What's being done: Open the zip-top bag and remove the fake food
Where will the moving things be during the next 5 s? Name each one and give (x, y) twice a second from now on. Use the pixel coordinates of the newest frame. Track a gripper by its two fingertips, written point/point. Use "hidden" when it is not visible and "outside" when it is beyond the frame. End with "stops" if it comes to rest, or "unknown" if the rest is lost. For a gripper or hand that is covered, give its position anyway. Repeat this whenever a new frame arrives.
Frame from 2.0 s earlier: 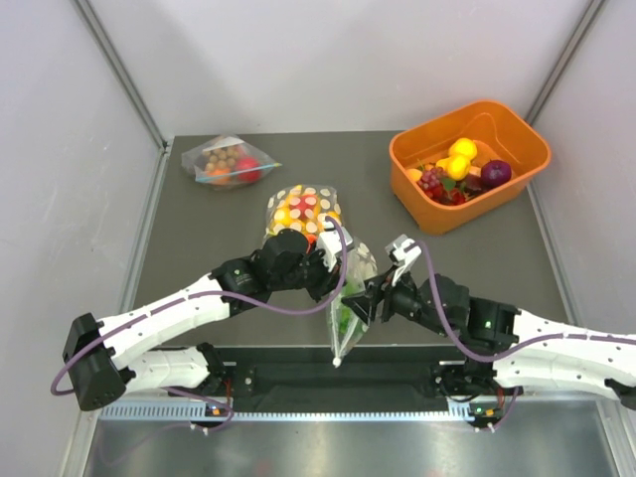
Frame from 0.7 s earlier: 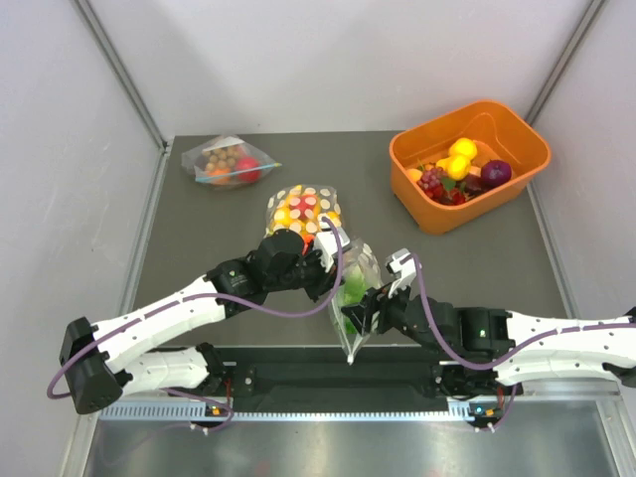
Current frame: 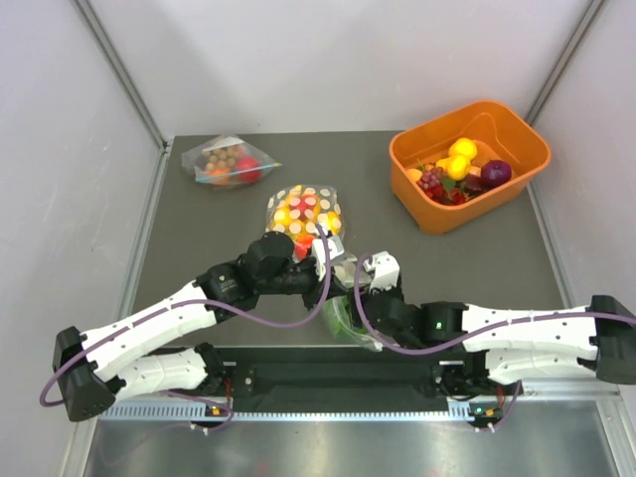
clear polka-dot zip-top bag: (350, 306) (342, 309) (331, 310) (327, 309) (347, 298) (370, 285) (379, 282) (375, 285) stops
green fake lettuce: (344, 310) (337, 313) (328, 312) (325, 309) (347, 300) (369, 285) (378, 279) (374, 282) (373, 284) (374, 286) (375, 289)
robot's left gripper: (347, 291)/(347, 291) (346, 290)/(346, 290) (346, 293)/(346, 293) (343, 288)/(343, 288) (344, 284)/(348, 295) (339, 272)/(352, 304) (347, 295)/(348, 297) (347, 300)/(347, 300) stops
robot's right gripper: (348, 305)/(373, 295) (334, 309)/(357, 296) (324, 312)/(342, 301) (329, 311)/(329, 311) (358, 295)/(358, 295) (377, 286)/(377, 286) (387, 278)/(388, 278) (373, 283)/(390, 280) (362, 290)/(380, 286) (365, 295)/(387, 290) (369, 290)/(392, 287)

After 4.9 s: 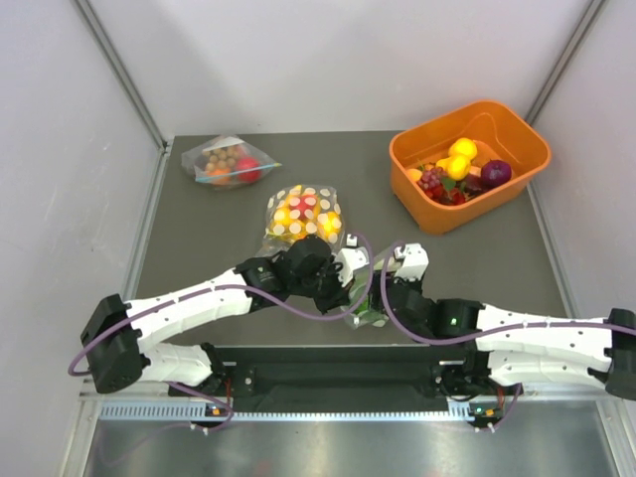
clear polka-dot zip-top bag: (375, 287) (377, 288) (378, 278) (385, 274) (387, 278) (387, 277) (387, 263) (382, 259) (386, 260) (388, 271) (376, 280)
green fake lettuce: (375, 287) (376, 289) (378, 280) (384, 282) (385, 286) (385, 286) (386, 270) (380, 264) (381, 267) (381, 280) (374, 290)
robot's left gripper: (349, 302)/(349, 302) (350, 302)/(350, 302) (350, 300)/(350, 300) (344, 289)/(344, 289) (335, 275)/(335, 275) (337, 279)/(337, 279) (342, 280)/(342, 280) (343, 279)/(343, 279) (342, 277)/(342, 277) (337, 272)/(340, 276) (322, 256)/(338, 281)
robot's right gripper: (370, 286)/(392, 284) (378, 293)/(378, 293) (384, 276)/(385, 276) (397, 282)/(397, 282) (398, 291)/(398, 291) (399, 288)/(399, 288) (402, 265)/(402, 265) (391, 258)/(391, 258) (386, 258)/(386, 258) (389, 275)/(389, 275) (388, 287)/(388, 287)

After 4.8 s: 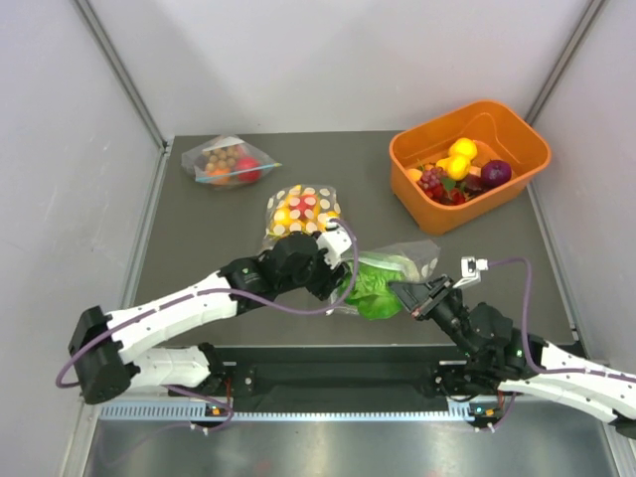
clear polka-dot zip-top bag: (384, 276) (367, 284) (356, 292) (350, 299) (342, 304) (337, 307) (339, 309) (338, 309) (333, 313) stops
green fake lettuce: (378, 286) (369, 295) (361, 303) (354, 310) (344, 317) (340, 322) (350, 322) (362, 318) stops
robot's left gripper: (327, 263)/(341, 281) (335, 265)/(347, 297) (362, 266)/(372, 301) (375, 278)/(379, 288) (376, 287)/(376, 287) (373, 289)/(373, 289) (372, 284)/(372, 284) (356, 266)/(356, 266) (348, 271)/(348, 271) (344, 279)/(344, 279) (344, 279)/(344, 279)
robot's right gripper: (389, 282)/(389, 282) (384, 292)/(384, 292) (375, 299)/(375, 299) (370, 304)/(370, 304) (354, 314)/(354, 314) (345, 318)/(345, 318) (366, 315)/(366, 315) (390, 306)/(390, 306) (396, 307)/(404, 307) (382, 297)/(404, 294) (357, 293)/(378, 290)

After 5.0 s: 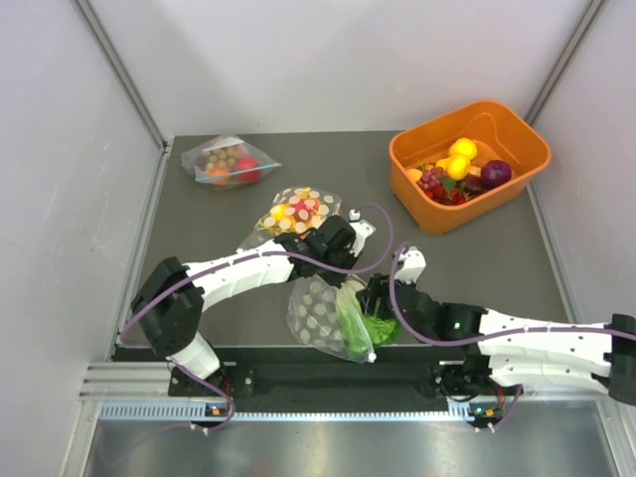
clear polka-dot zip-top bag: (330, 316) (322, 316) (318, 316) (324, 315) (340, 316) (342, 320) (341, 323) (341, 323) (338, 323) (352, 308) (368, 293)
green fake lettuce: (365, 317) (356, 318) (350, 318) (364, 315) (383, 312) (382, 313) (381, 313) (388, 309) (412, 301) (446, 264) (466, 210)
robot's left gripper: (344, 279)/(344, 279) (343, 277)/(343, 277) (338, 276)/(338, 276) (335, 272)/(335, 272) (347, 279)/(347, 279) (352, 291)/(352, 291) (352, 294)/(352, 294) (352, 295)/(352, 295) (351, 293)/(351, 293) (355, 272)/(355, 272) (367, 248)/(367, 248)
robot's right gripper: (358, 293)/(380, 290) (348, 296)/(362, 293) (346, 295)/(346, 295) (367, 298)/(368, 298) (386, 289)/(386, 289) (376, 293)/(388, 291) (358, 293)/(384, 288) (379, 288)/(380, 287) (418, 279)/(419, 279) (454, 246)/(455, 246) (475, 186)/(477, 186)

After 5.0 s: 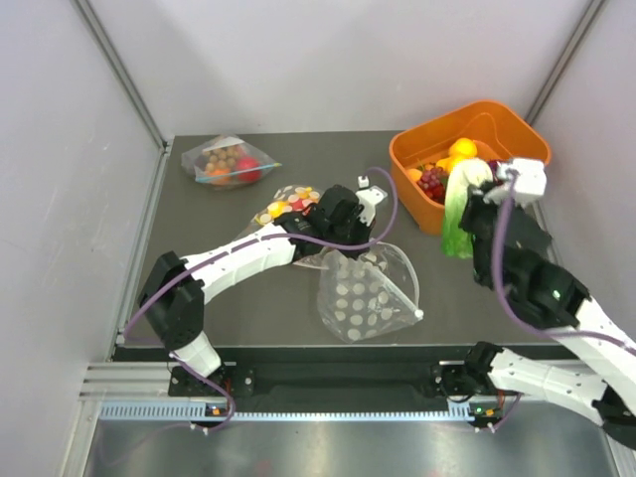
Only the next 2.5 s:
clear polka-dot zip-top bag: (368, 293) (379, 300) stops
green fake lettuce: (466, 209) (461, 150) (453, 148) stops
robot's left gripper: (367, 248)/(367, 248) (351, 236)/(376, 254) (308, 193)/(339, 207) (266, 177)/(301, 183) (229, 173)/(265, 172) (217, 174)/(254, 170)
robot's right gripper: (475, 185)/(477, 186) (471, 128)/(472, 129) (429, 130)/(465, 131) (443, 167)/(482, 170) (458, 209)/(497, 211) (457, 216)/(497, 218)

